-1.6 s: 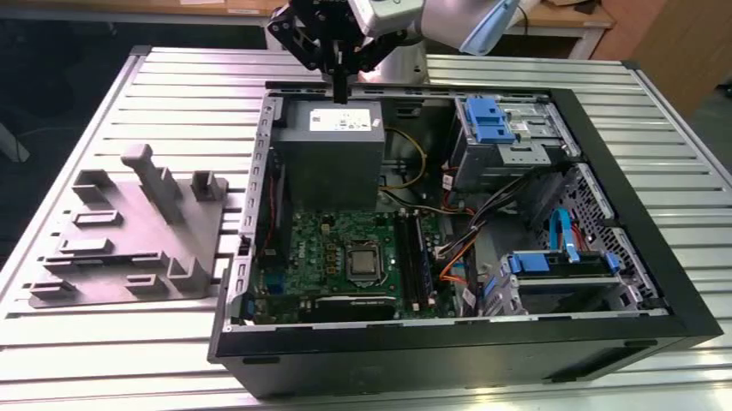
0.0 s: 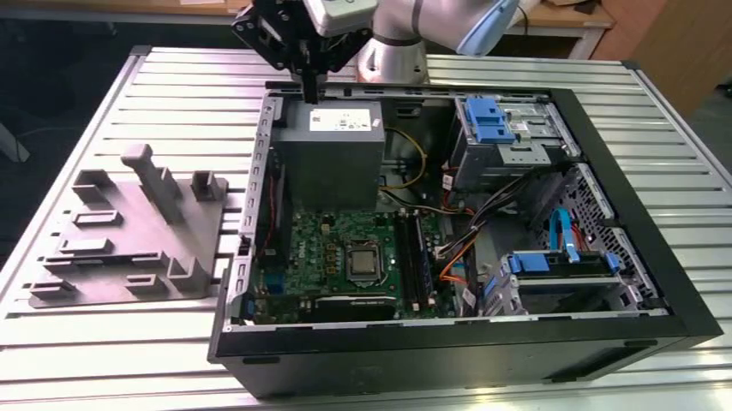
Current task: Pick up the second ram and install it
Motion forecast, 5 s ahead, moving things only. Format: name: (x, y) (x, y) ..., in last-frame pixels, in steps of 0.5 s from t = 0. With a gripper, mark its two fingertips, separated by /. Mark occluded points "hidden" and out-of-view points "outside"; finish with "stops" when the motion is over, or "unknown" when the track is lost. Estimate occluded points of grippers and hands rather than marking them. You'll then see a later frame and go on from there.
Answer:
gripper: (312, 110)/(311, 110) (301, 110)/(301, 110) (285, 111)/(285, 111) (270, 112)/(270, 112) (258, 113)/(257, 113) (249, 113)/(248, 113) (239, 114)/(239, 114) (229, 115)/(229, 115) (218, 116)/(218, 116) (204, 117)/(204, 117) (194, 119)/(194, 119)

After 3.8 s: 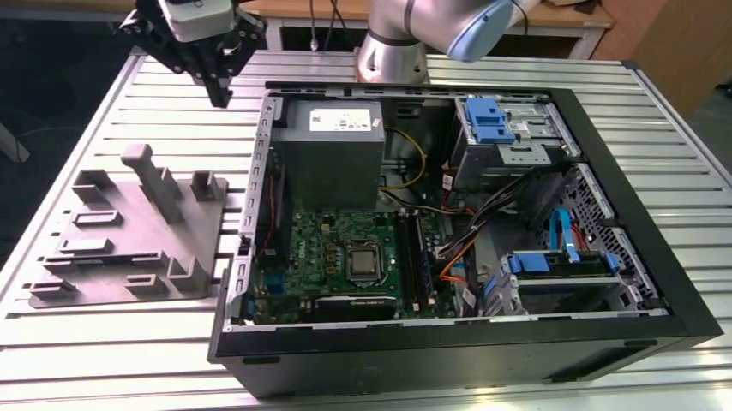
gripper: (222, 115)/(222, 115) (210, 117)/(210, 117) (197, 118)/(197, 118) (190, 121)/(190, 121) (186, 123)/(185, 123) (182, 127)/(182, 127) (178, 130)/(178, 130) (173, 133)/(173, 133) (165, 137)/(165, 137) (155, 141)/(155, 141) (149, 147)/(149, 147)

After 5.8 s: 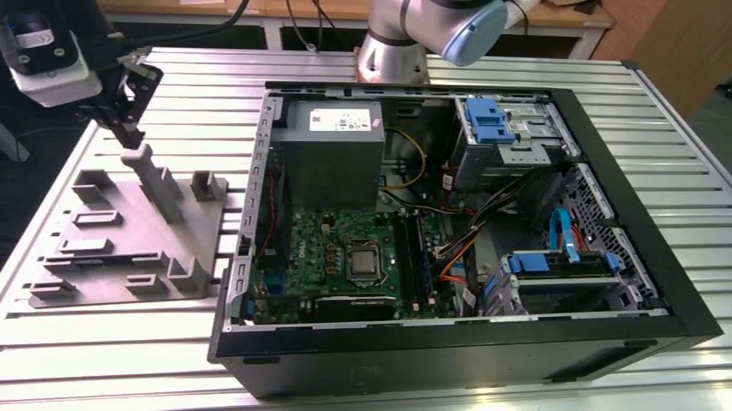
gripper: (138, 157)/(138, 157) (131, 163)/(131, 163) (125, 168)/(125, 168) (119, 173)/(119, 173) (114, 179)/(114, 179) (109, 185)/(108, 185) (105, 191)/(105, 191) (101, 196)/(100, 196) (95, 201)/(95, 201) (91, 206)/(91, 206) (89, 210)/(89, 210)

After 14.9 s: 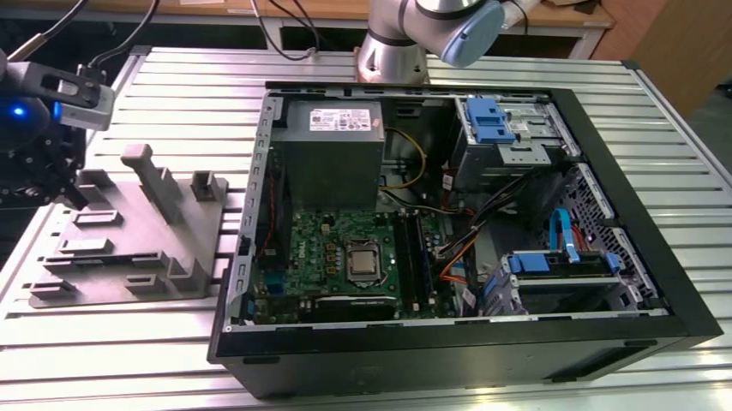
gripper: (82, 219)/(81, 219) (81, 220)/(81, 220) (81, 221)/(81, 221) (81, 221)/(81, 221) (85, 223)/(84, 223) (85, 226)/(85, 226) (84, 233)/(84, 233) (86, 239)/(86, 239) (87, 245)/(87, 245) (90, 249)/(90, 249) (92, 254)/(92, 254)

